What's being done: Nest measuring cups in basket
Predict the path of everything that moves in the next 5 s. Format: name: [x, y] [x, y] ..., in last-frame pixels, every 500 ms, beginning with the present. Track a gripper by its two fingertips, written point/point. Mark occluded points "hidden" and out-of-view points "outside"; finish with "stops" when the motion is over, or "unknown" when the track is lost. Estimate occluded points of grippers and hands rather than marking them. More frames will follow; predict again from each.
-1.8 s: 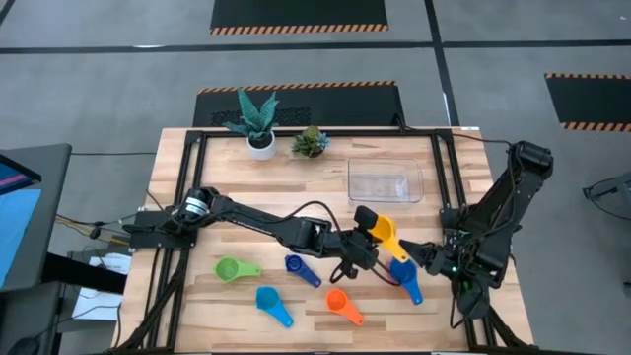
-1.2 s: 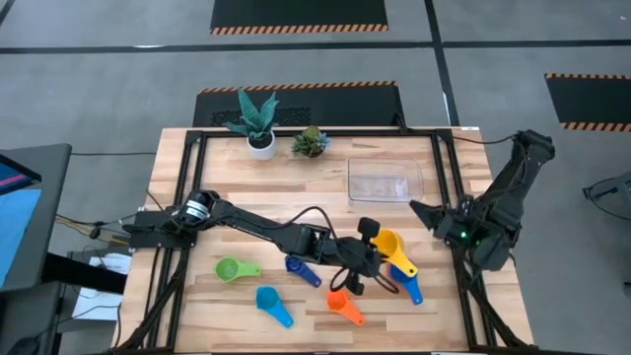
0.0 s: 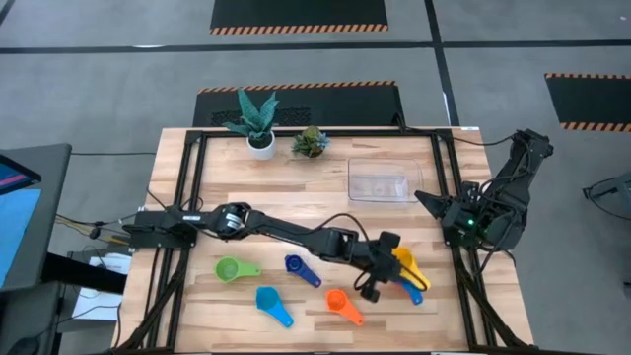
robot's left gripper: [401, 277]/[401, 277] [401, 278]/[401, 278] [401, 279]/[401, 279] [400, 283]/[400, 283] [401, 280]/[399, 283] [404, 283]/[402, 287] [406, 284]/[403, 288] [407, 275]/[404, 279] [411, 276]/[408, 280] [403, 260]/[400, 265] [348, 259]/[345, 263]
robot's right gripper: [416, 192]/[416, 191] [415, 193]/[415, 191] [415, 193]/[415, 192] [415, 193]/[415, 192] [415, 193]/[415, 192] [415, 193]/[415, 192] [415, 193]/[415, 192] [415, 193]/[415, 192] [415, 193]/[415, 192] [411, 202]/[412, 198] [407, 219]/[407, 215]

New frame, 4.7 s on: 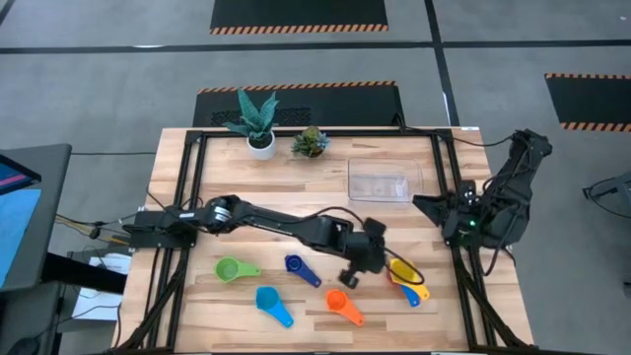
robot's left gripper: [377, 256]/[375, 261] [339, 262]/[337, 266] [322, 251]/[320, 256] [310, 242]/[308, 246] [292, 225]/[291, 230] [294, 221]/[292, 226] [326, 250]/[324, 255] [358, 273]/[358, 273] [385, 299]/[385, 299] stops
robot's right gripper: [413, 201]/[414, 196] [405, 230]/[407, 228] [426, 239]/[426, 238] [430, 259]/[430, 258] [425, 279]/[426, 279] [418, 291]/[418, 291] [414, 294]/[414, 294] [423, 298]/[423, 297] [429, 300]/[429, 300] [418, 302]/[419, 301] [406, 299]/[406, 299]

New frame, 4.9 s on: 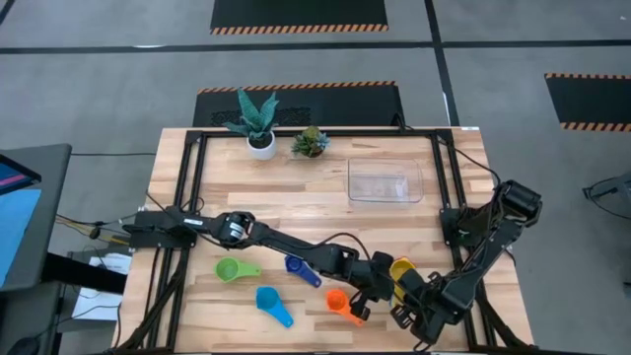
yellow measuring cup: [401, 280] [401, 280] [401, 280] [398, 277] [378, 261] [363, 248] stops
red measuring cup: [399, 280] [399, 280] [399, 280] [396, 277] [376, 261] [362, 248] stops
robot's left gripper: [389, 297]/[389, 297] [372, 283]/[372, 283] [352, 259]/[352, 259] [319, 222]/[319, 222] [317, 221]/[317, 221] [317, 221]/[317, 221] [312, 246]/[312, 246] [274, 265]/[274, 265] [242, 270]/[242, 270] [231, 271]/[233, 276] [232, 275]/[235, 285]
robot's right gripper: [406, 299]/[406, 299] [419, 300]/[420, 300] [438, 301]/[438, 301] [418, 288]/[418, 288] [385, 264]/[386, 264] [377, 250]/[377, 249] [388, 261]/[388, 261] [408, 287]/[408, 286] [400, 282]/[401, 281] [392, 272]/[393, 271] [392, 271]/[393, 270]

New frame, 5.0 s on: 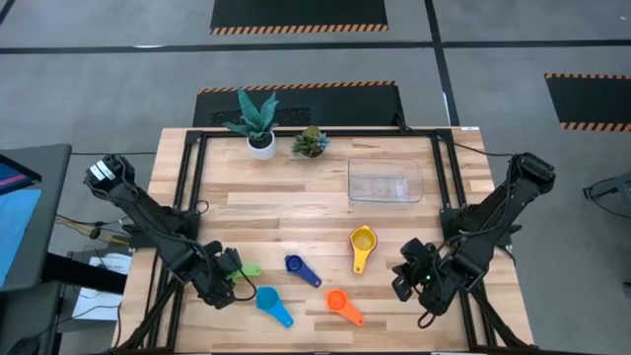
green measuring cup: [238, 270] [245, 267] [277, 253] [340, 232] [365, 249] stops
robot's left gripper: [232, 275]/[235, 285] [231, 272]/[234, 281] [278, 258]/[278, 258] [339, 232]/[339, 232] [358, 246]/[358, 246] [358, 243]/[358, 243] [359, 242]/[356, 243] [360, 232]/[355, 234] [306, 240]/[304, 246] [261, 278]/[258, 284] [301, 284]/[299, 291]
robot's right gripper: [392, 271]/[393, 270] [392, 271]/[393, 270] [394, 268]/[395, 267] [399, 256]/[399, 255] stops

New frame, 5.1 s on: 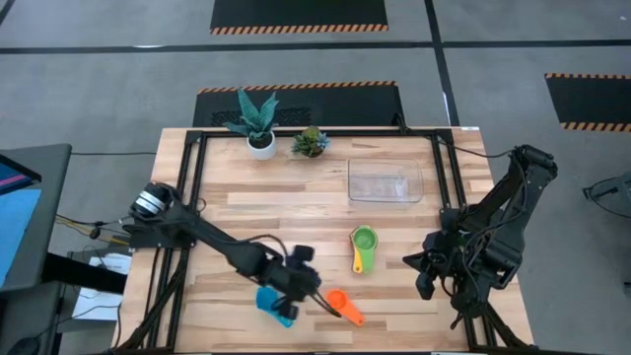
light blue measuring cup: [273, 305] [273, 305] hidden [273, 305] [273, 305] [273, 305] [274, 306] [275, 306] [300, 281] [325, 256] [347, 241]
robot's left gripper: [317, 283]/[316, 290] [306, 281]/[305, 288] [275, 290]/[274, 297] [268, 290]/[266, 297] [266, 282]/[265, 288] [271, 283]/[270, 290] [271, 284]/[270, 291] [271, 288]/[270, 295] [275, 291]/[275, 292] [331, 239]/[331, 239] [361, 234]/[361, 234]
robot's right gripper: [402, 260]/[403, 258] [406, 267]/[407, 265] [402, 261]/[403, 260] [397, 262]/[398, 261] [395, 262]/[396, 260] [391, 254]/[392, 252] [391, 254]/[392, 253] [391, 254]/[392, 253] [392, 256]/[393, 255] [391, 258]/[392, 257] [387, 270]/[387, 268]

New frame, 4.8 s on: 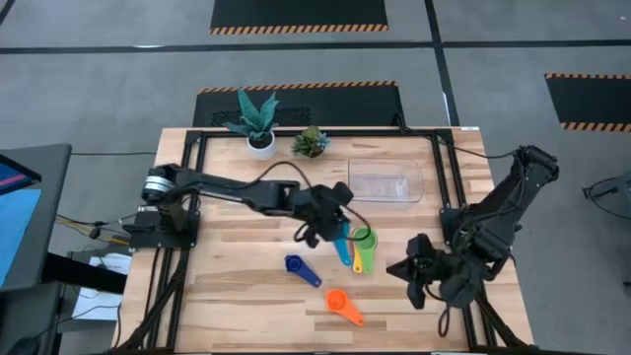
yellow measuring cup: [362, 247] [371, 241] [381, 236] [382, 235] [382, 235] [382, 235] [382, 235] [382, 235] [382, 235] [382, 235] [370, 235]
red measuring cup: [361, 247] hidden hidden hidden [374, 228] [374, 228] hidden hidden hidden hidden hidden
green measuring cup: [365, 247] [375, 241] [385, 235] [386, 233] [386, 233] [386, 233] [386, 233] [386, 233] [386, 233] [385, 233] [372, 233]
light blue measuring cup: [340, 241] [357, 242] [374, 242] [382, 239] [384, 236] [384, 236] [385, 236] [386, 237] [385, 236] [385, 234] [370, 233]
robot's left gripper: [350, 223]/[350, 223] [371, 245]/[371, 245] [383, 233]/[383, 233] [390, 221]/[390, 221] [391, 218]/[390, 220] [392, 216]/[390, 219] [385, 226]/[384, 229] [382, 227]/[382, 227] [383, 226]/[383, 226] [383, 231]/[383, 231] [361, 235]/[361, 235]
robot's right gripper: [386, 270]/[386, 269] [388, 270]/[388, 269] [390, 274]/[390, 272] [390, 275]/[391, 273] [393, 280]/[393, 278] stops

